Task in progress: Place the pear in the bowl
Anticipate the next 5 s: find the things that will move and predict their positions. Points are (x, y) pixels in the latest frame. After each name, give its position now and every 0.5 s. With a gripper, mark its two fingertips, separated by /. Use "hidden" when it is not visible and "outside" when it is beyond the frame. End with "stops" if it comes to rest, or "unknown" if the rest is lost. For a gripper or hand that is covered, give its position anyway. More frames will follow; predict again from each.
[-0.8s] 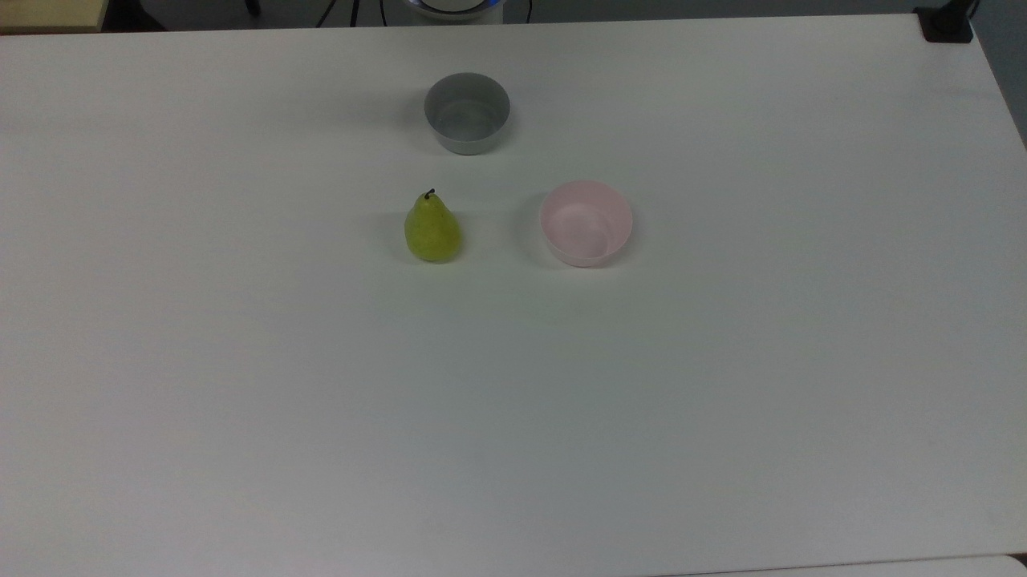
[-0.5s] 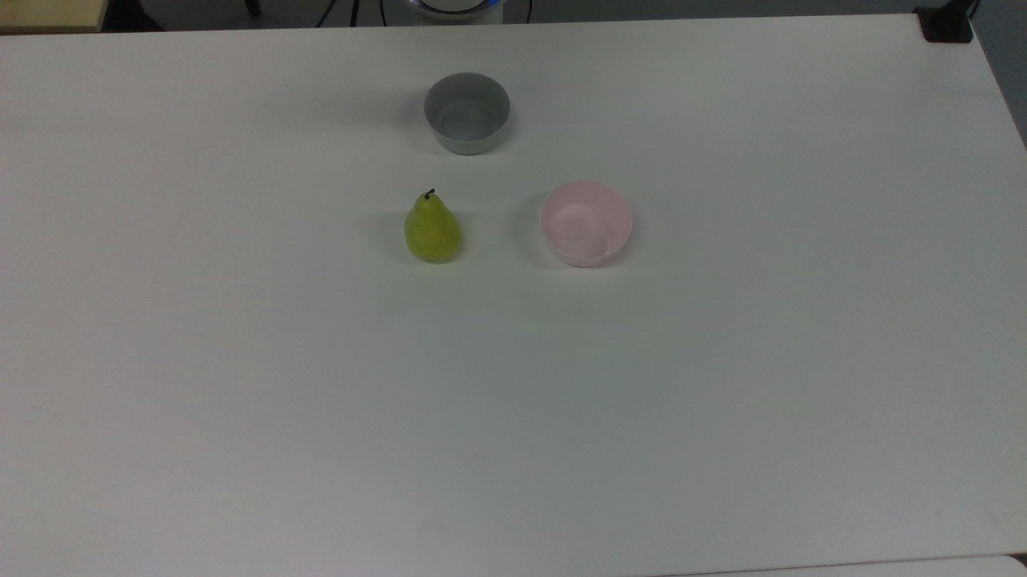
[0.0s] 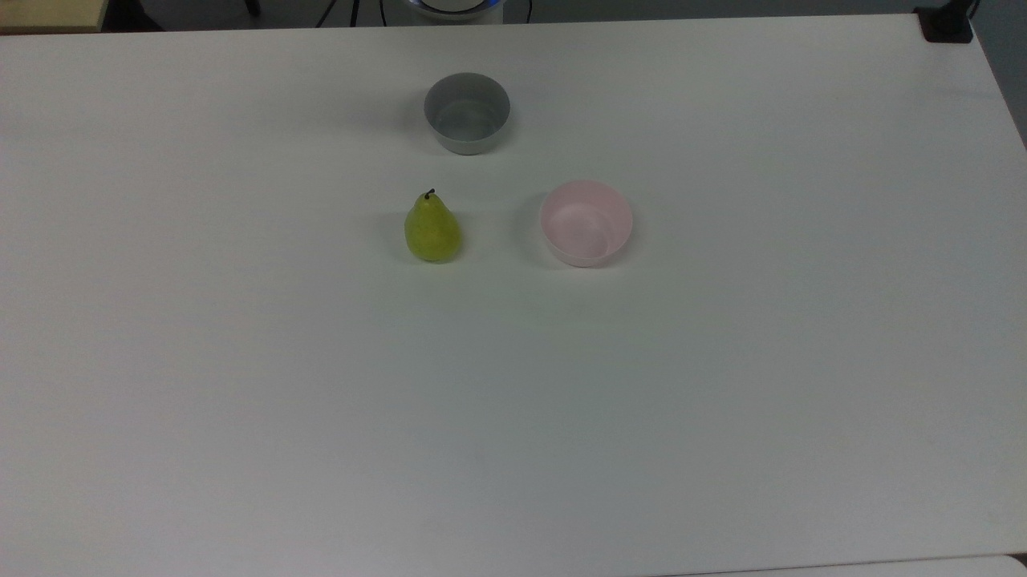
green pear: (433, 229) (433, 229) (433, 229) (433, 229) (433, 229) (423, 232) (417, 228) (421, 198) (470, 173) (594, 166) (611, 185)
black robot gripper: outside (242, 38)/(343, 34) (356, 144)/(446, 137) (386, 212)/(465, 202) (385, 229)/(452, 221) (396, 239)/(448, 234) (390, 236)/(445, 231) (391, 204)/(452, 201) (439, 178)/(503, 176) (564, 172)/(623, 169) (582, 190)/(640, 189)

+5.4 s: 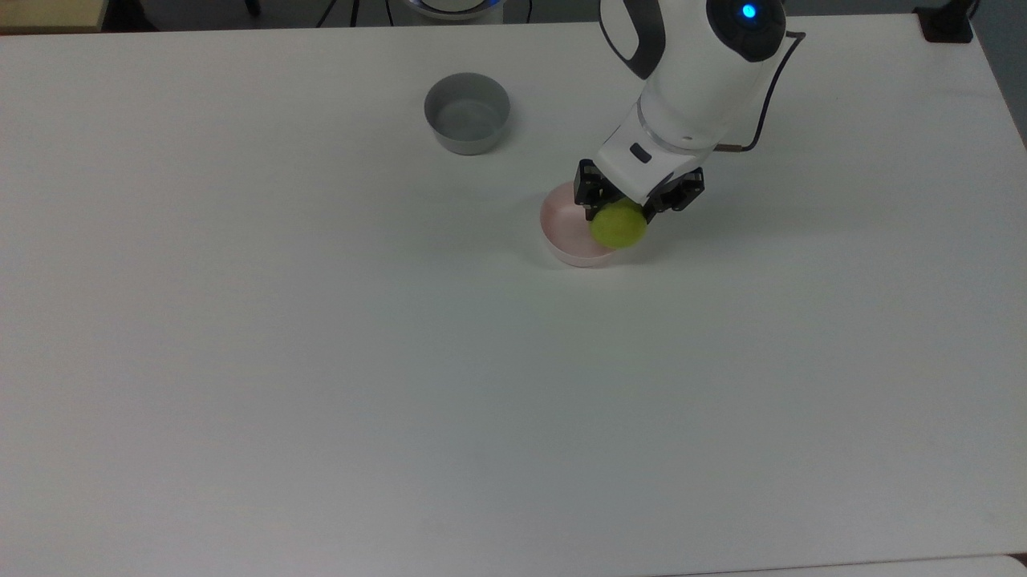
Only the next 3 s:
green pear: (618, 216) (611, 225) (594, 228) stops
black robot gripper: (589, 220)/(647, 221) (582, 227)/(639, 228) (565, 229)/(623, 230) (559, 223)/(625, 225) (525, 196)/(604, 200) (407, 122)/(501, 134) (289, 79)/(385, 93)

